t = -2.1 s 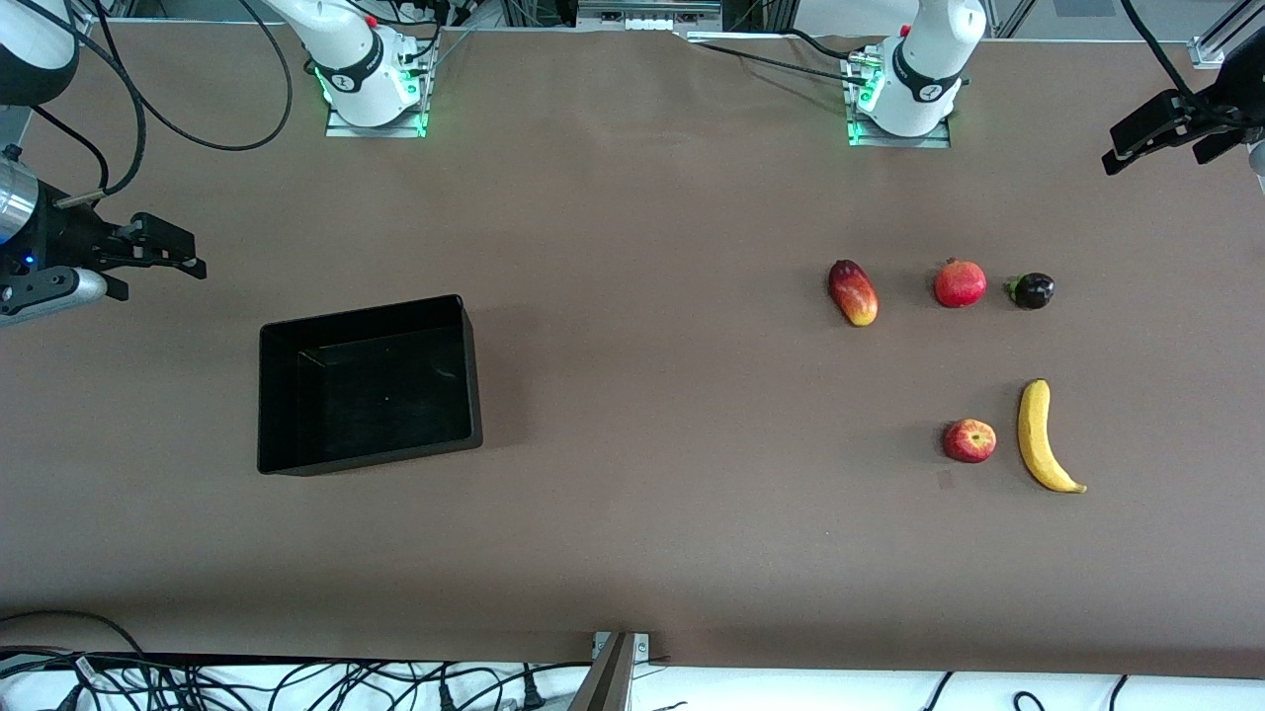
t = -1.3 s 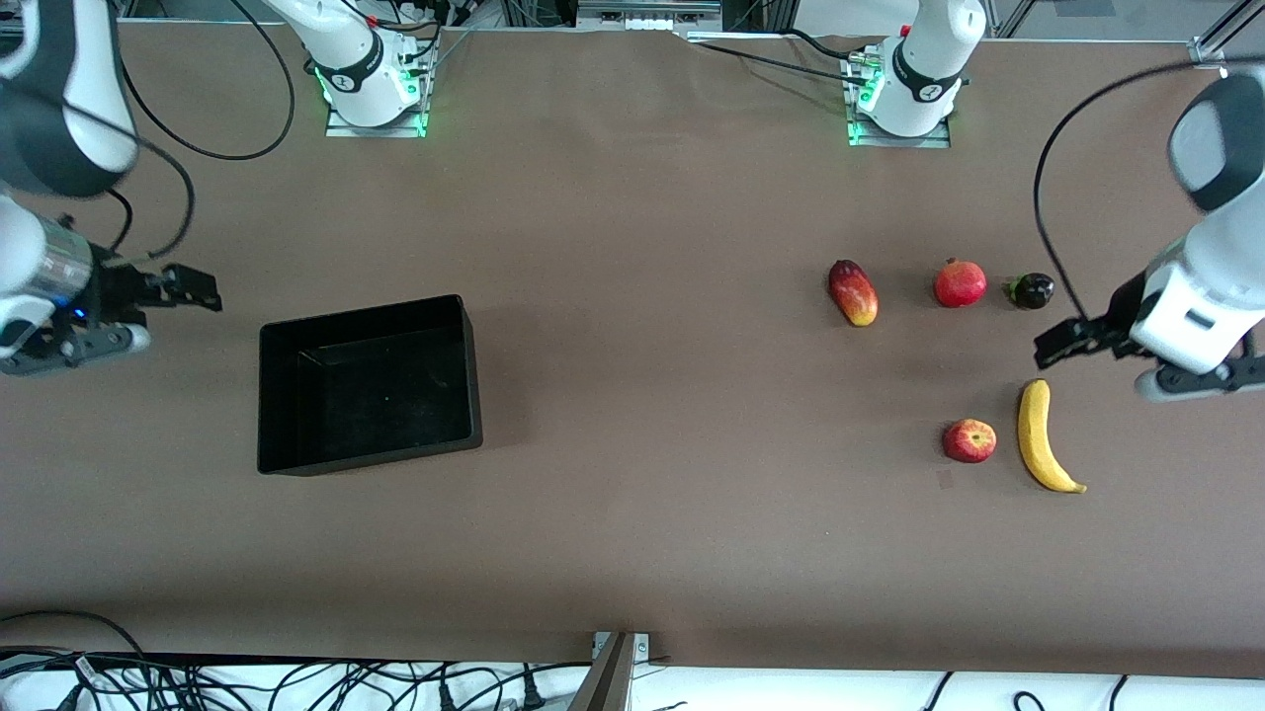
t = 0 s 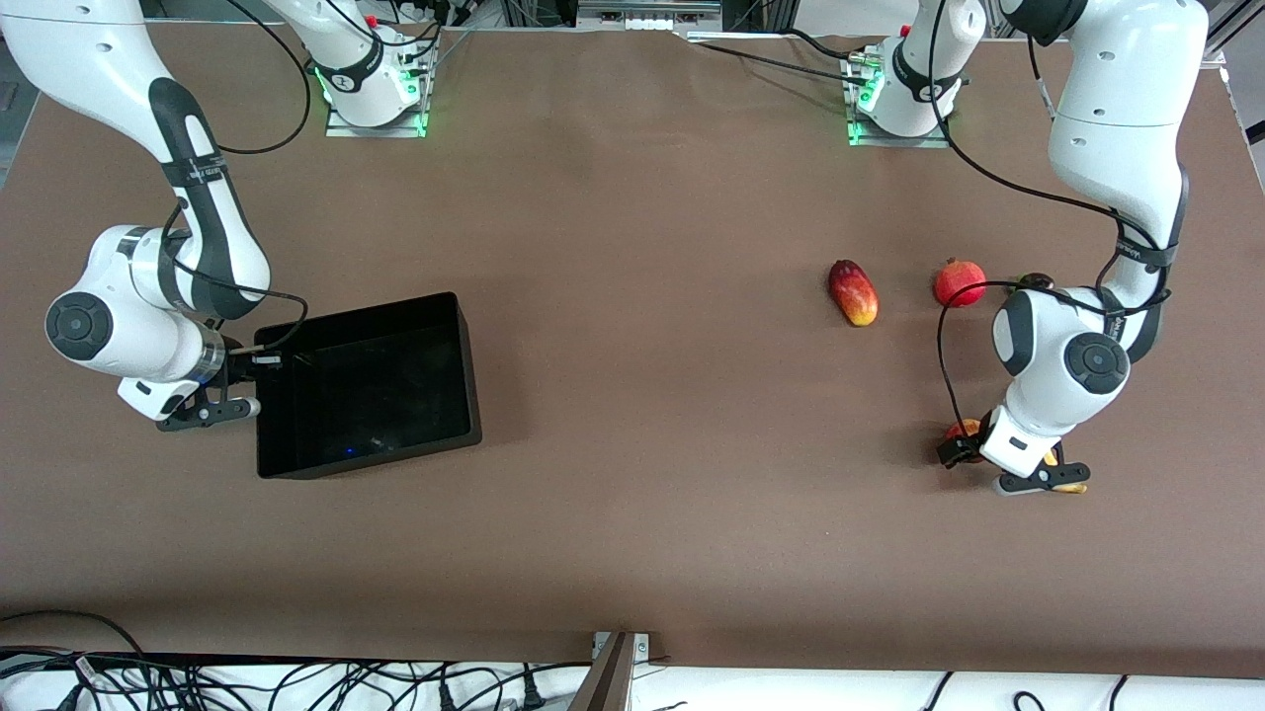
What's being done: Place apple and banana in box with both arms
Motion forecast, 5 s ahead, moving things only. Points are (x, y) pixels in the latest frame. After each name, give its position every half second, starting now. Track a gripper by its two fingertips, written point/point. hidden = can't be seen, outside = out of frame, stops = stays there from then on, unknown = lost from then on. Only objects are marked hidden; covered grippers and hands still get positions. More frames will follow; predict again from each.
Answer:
black box: (368, 385) (458, 398) (608, 371) (679, 363) (706, 359) stops
red apple: (968, 440) (970, 437) (965, 414) (897, 358) (810, 334) (760, 328) hidden hidden hidden hidden (670, 316)
robot's left gripper: (949, 465)/(1000, 457) (953, 463)/(985, 458) (951, 443)/(983, 436) (881, 392)/(914, 377) (800, 371)/(831, 353) (750, 362)/(781, 346) (697, 353)/(726, 338) (662, 336)/(690, 323) (657, 340)/(686, 326) (663, 345)/(708, 320) (824, 389)/(880, 368)
robot's right gripper: (265, 376)/(273, 375) (342, 393)/(345, 393) (495, 352)/(498, 352) (574, 335)/(577, 335) (606, 329)/(608, 329) (558, 353)/(595, 353) (381, 355)/(445, 360) (275, 280)/(342, 282) (221, 248)/(289, 248) (185, 251)/(255, 248) (176, 248)/(248, 243)

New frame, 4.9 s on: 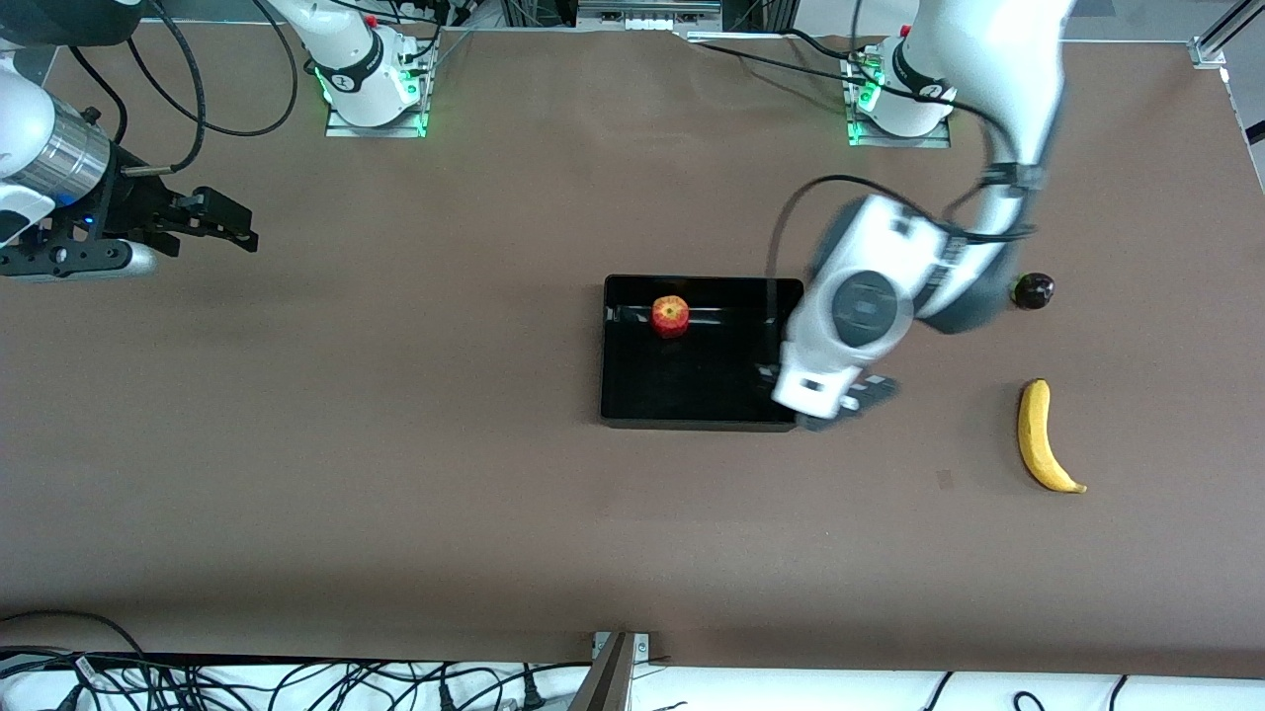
yellow banana: (1040, 438) (1040, 438) (1040, 438) (1040, 438) (1053, 438) (963, 397) (856, 349) (803, 340) (779, 353) (755, 365) (748, 371)
robot's left gripper: (769, 376)/(822, 351) (963, 418)/(1025, 412) (1001, 449)/(1060, 452) (1010, 451)/(1064, 455) (1037, 444)/(1058, 446) (947, 417)/(968, 418) (828, 362)/(849, 363) (756, 340)/(776, 342) (717, 342)/(736, 346) (718, 364)/(737, 367) (722, 373)/(740, 375)
robot's right gripper: (179, 249)/(251, 245) (171, 247)/(245, 243) (174, 247)/(247, 243) (172, 248)/(246, 244) (171, 247)/(244, 244) (174, 248)/(247, 244) (154, 248)/(231, 245) stops

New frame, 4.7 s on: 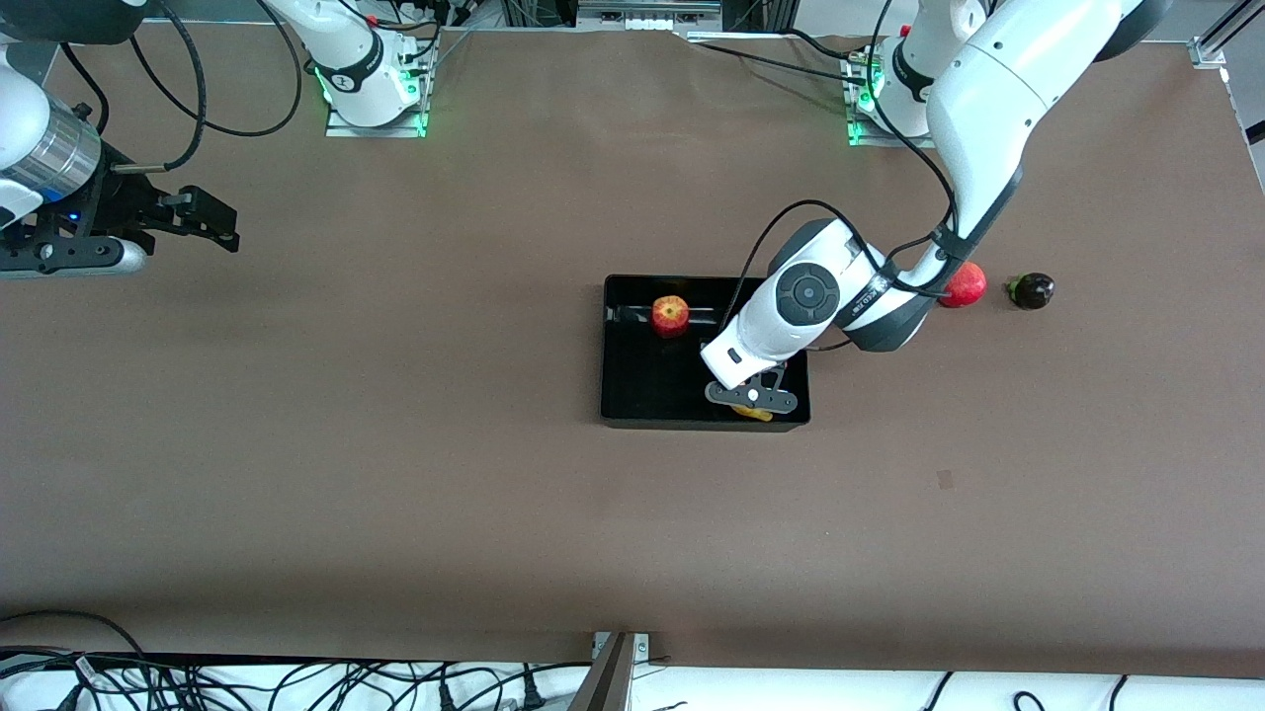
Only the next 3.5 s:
robot's left gripper: (718, 367)/(737, 370) (726, 374)/(745, 376) (729, 377)/(751, 378) (727, 374)/(775, 372) (780, 354)/(839, 343) (975, 288)/(1047, 286) (1116, 242)/(1198, 247) (1078, 226)/(1161, 237)

